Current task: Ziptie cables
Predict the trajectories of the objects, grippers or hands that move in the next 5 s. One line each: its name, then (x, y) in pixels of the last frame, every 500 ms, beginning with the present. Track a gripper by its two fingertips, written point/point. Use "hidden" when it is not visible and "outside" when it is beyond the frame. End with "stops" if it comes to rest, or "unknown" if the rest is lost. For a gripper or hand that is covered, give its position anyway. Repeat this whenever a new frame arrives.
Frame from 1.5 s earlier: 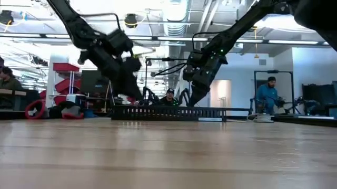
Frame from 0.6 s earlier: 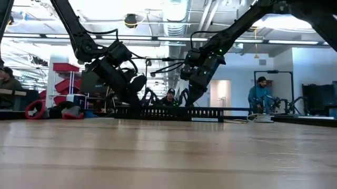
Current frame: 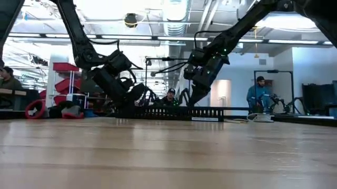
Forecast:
flat black duct cover: (195, 108) (195, 108) (194, 108) (189, 108) (187, 108) (185, 108) (189, 109) (190, 108) (189, 108) (189, 108) (186, 108)
left gripper: (133, 115)/(128, 112) (136, 113)/(131, 111) (139, 111)/(133, 110) (139, 111)/(133, 110) (138, 111)/(133, 110) (133, 105)/(120, 101) (125, 95)/(93, 86) (126, 107)/(102, 100) (126, 116)/(113, 112) (128, 115)/(120, 111) (131, 114)/(125, 111)
right gripper: (189, 107)/(191, 107) (188, 107)/(190, 107) (187, 107)/(189, 107) (181, 100)/(183, 100) (184, 106)/(186, 106) (181, 107)/(184, 107) (185, 107)/(188, 107) (186, 107)/(188, 107) (183, 107)/(186, 107) (182, 107)/(184, 107) (180, 107)/(182, 107)

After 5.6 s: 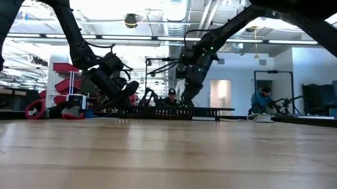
flat black duct cover: (182, 108) (182, 108) (179, 107) (178, 107) (178, 108) (177, 108) (175, 108) (171, 107) (167, 107) (168, 107) (170, 108)
left gripper: (132, 113)/(125, 111) (131, 113)/(125, 111) (129, 110)/(115, 108) (123, 103)/(96, 98) (119, 103)/(91, 94) (119, 113)/(103, 107) (119, 115)/(111, 112) (119, 115)/(112, 112) (119, 115)/(112, 112) (122, 114)/(105, 109) (126, 112)/(97, 106)

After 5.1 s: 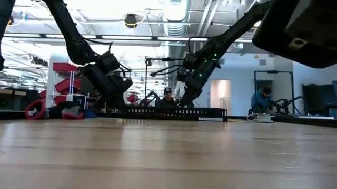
left gripper: (126, 112)/(95, 106) (123, 107)/(90, 99) (117, 105)/(85, 94) (113, 108)/(85, 97) (113, 109)/(86, 98) (115, 110)/(87, 99) (117, 110)/(89, 100) (119, 110)/(90, 99) (121, 109)/(91, 98) stops
right gripper: (180, 107)/(182, 107) (179, 106)/(181, 106) (176, 105)/(179, 105) (195, 104)/(198, 104) (218, 106)/(220, 106) (227, 112)/(230, 112) (227, 117)/(230, 116) (226, 117)/(228, 117) stops

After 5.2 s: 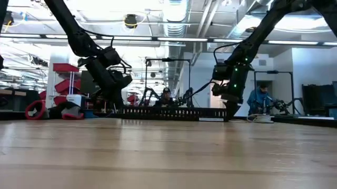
left gripper: (122, 109)/(92, 98) (124, 109)/(94, 97) (125, 108)/(95, 96) (127, 105)/(97, 94) (129, 99)/(97, 90) (133, 93)/(102, 88) (132, 100)/(113, 96) (135, 106)/(124, 104) (142, 87)/(119, 91) (131, 65)/(101, 76) (105, 56)/(74, 74)
right gripper: (226, 119)/(229, 118) (231, 119)/(233, 118) (236, 119)/(238, 118) (238, 119)/(241, 118) (238, 116)/(241, 115) (243, 114)/(245, 113) (226, 109)/(229, 109) (218, 108)/(221, 108) (214, 96)/(217, 96) (213, 76)/(215, 77) (229, 53)/(230, 55)

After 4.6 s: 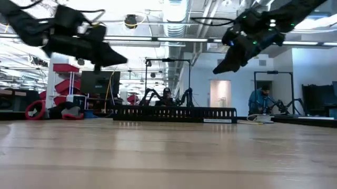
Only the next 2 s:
left gripper: (128, 61)/(97, 73) (103, 56)/(72, 73) (97, 55)/(64, 73) (95, 55)/(60, 70) (95, 55)/(59, 70)
right gripper: (213, 71)/(215, 74) (232, 53)/(234, 56) (252, 58)/(253, 61) (255, 66)/(257, 68) (257, 61)/(259, 64)

